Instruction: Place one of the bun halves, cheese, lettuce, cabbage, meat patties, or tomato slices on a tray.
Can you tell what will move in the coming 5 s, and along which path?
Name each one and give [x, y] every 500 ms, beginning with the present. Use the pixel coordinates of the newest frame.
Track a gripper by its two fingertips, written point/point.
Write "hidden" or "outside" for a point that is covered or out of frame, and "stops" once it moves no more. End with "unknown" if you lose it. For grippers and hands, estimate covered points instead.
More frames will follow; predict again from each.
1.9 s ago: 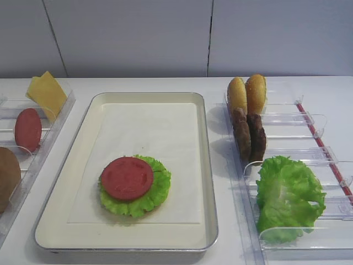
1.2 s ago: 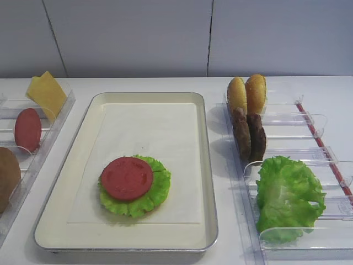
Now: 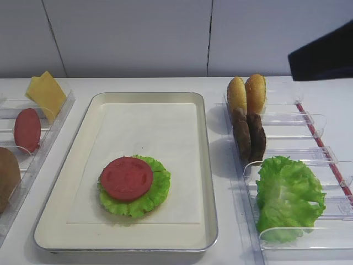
brown meat patty: [242, 134] [242, 134] [242, 134] [242, 134] [242, 134] [242, 134] [242, 134] [243, 134] [236, 112] [227, 84] [240, 86]
dark brown meat patty: [256, 139] [256, 139] [256, 139] [256, 139] [257, 139] [258, 139] [257, 139] [257, 139] [250, 139] [242, 139] [238, 140]
robot's right gripper: [292, 61]/[308, 59] [211, 83]/[233, 75] [209, 95]/[233, 90] [220, 102]/[244, 99] [219, 114]/[242, 110] [223, 123]/[245, 119] [233, 126]/[242, 124] [234, 126]/[243, 124] [228, 96]/[237, 95] [219, 67]/[229, 66] [236, 73]/[247, 73]

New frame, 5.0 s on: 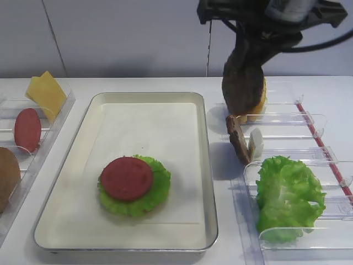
brown meat patty: [243, 83] [203, 117] [169, 135] [143, 137] [124, 148] [124, 152] [127, 147] [128, 152] [128, 162] [129, 162] [129, 166]
robot's right gripper: [235, 69]/[247, 69] [204, 123]/[215, 124] [166, 119]/[175, 121] [148, 124]/[157, 128] [129, 136]/[137, 140] [131, 133]/[136, 139] [136, 135]/[141, 141] [136, 145]/[141, 151] [136, 147]/[141, 153] [139, 149]/[144, 154] [137, 154]/[141, 159]

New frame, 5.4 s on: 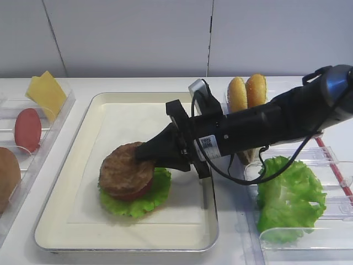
brown meat patty: [127, 169] [129, 172] [130, 173] [130, 174] [130, 174] [131, 177] [134, 179] stops
robot's right gripper: [137, 154]/[141, 160] [135, 151]/[143, 163] [134, 151]/[144, 164] [134, 151]/[144, 164] [133, 154]/[144, 167] [136, 161]/[148, 171] [148, 157]/[163, 164] [153, 132]/[168, 136] [172, 97]/[188, 98] [225, 71]/[244, 66] [273, 46]/[296, 41]

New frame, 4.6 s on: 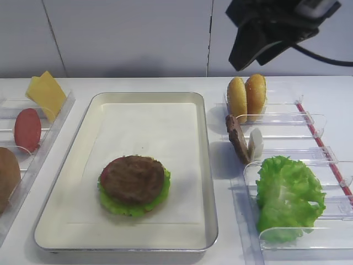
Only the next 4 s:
robot's right gripper: [235, 62]/[255, 57] [289, 56]/[311, 50] outside outside outside stops

